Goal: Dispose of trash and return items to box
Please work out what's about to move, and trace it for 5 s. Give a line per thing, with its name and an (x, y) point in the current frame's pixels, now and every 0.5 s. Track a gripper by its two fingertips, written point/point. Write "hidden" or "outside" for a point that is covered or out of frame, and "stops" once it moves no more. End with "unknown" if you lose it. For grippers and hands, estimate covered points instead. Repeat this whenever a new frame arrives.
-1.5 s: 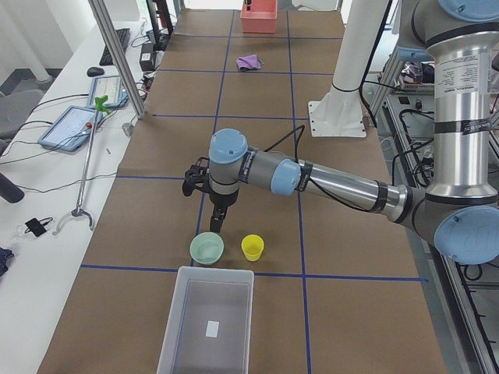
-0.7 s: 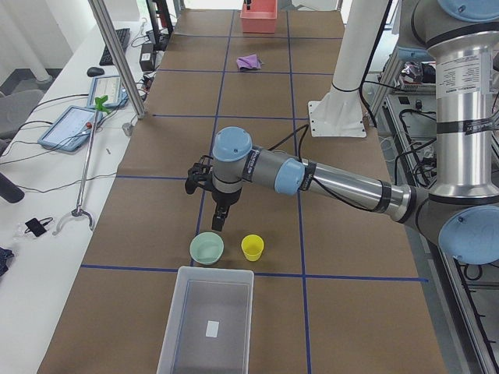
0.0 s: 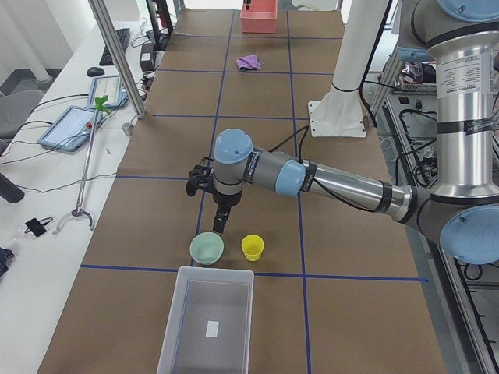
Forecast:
purple cloth: (249, 62) (249, 62) (249, 62) (249, 62) (249, 62) (249, 62) (249, 62) (250, 43) (251, 14) hidden hidden
robot's right gripper: (249, 13)/(246, 7) (246, 18)/(243, 12) (242, 39)/(242, 33) (243, 58)/(244, 51) (242, 64)/(242, 57) (243, 66)/(243, 61) (244, 65)/(244, 64) (239, 49)/(239, 48) (243, 15)/(243, 15) outside outside

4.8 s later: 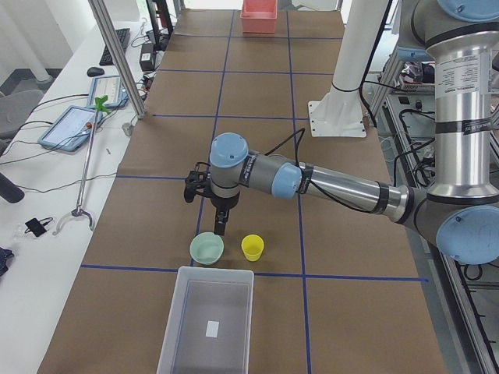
yellow cup: (253, 247) (253, 247) (253, 247) (253, 247) (253, 247) (253, 247) (253, 247) (253, 247) (253, 248) (253, 241) (240, 250)
robot's left gripper: (220, 233)/(225, 208) (220, 231)/(225, 206) (220, 233)/(225, 209) (217, 247)/(222, 222) (217, 251)/(222, 227) (233, 245)/(234, 222) (241, 243)/(240, 220) (246, 244)/(245, 222) (250, 244)/(248, 225) (250, 235)/(249, 231) (247, 218)/(246, 217)
robot's right gripper: outside outside outside outside (246, 2)/outside (243, 12)/(244, 5) (243, 15)/(244, 7) (244, 22)/(244, 16) (244, 25)/(244, 19) stops

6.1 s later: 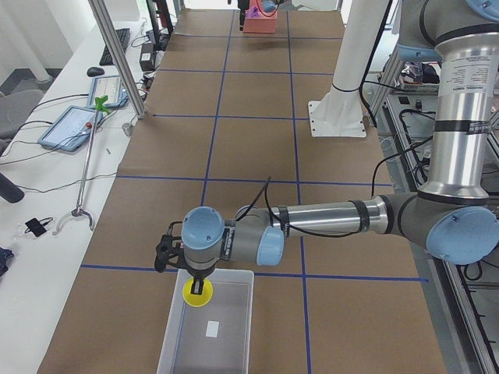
yellow cup: (197, 292) (205, 298) (213, 304) stops
pale green bowl: hidden hidden (207, 248) (207, 248) (207, 248) (207, 247) (208, 247) (209, 248) (205, 264) (201, 280) (198, 297)
robot's left gripper: (200, 282)/(200, 281) (207, 294)/(207, 293) (214, 294)/(214, 292) (211, 297)/(212, 281) (200, 255)/(202, 240) (210, 232)/(210, 219) (209, 241)/(210, 228) (211, 236)/(211, 234) (209, 204)/(209, 203) (205, 234)/(206, 234) (204, 296)/(204, 295)

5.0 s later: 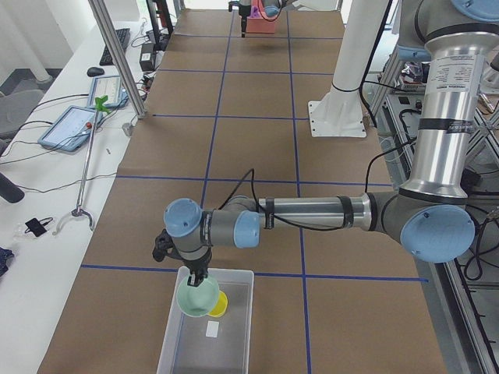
pale green bowl: (198, 295) (202, 318) (205, 340) (207, 350) stops
robot's left gripper: (204, 293)/(204, 292) (208, 327)/(208, 326) (208, 335)/(209, 334) (201, 337)/(205, 322) (186, 288)/(191, 266) (199, 223)/(204, 199) (207, 219)/(213, 196) (211, 227)/(219, 204) (213, 228)/(222, 205) stops
robot's right gripper: (244, 41)/(244, 35) (244, 40)/(244, 35) (244, 40)/(244, 35) (244, 40)/(244, 35) (247, 32)/(247, 27) (249, 21)/(249, 16) (253, 11)/(253, 6) stops

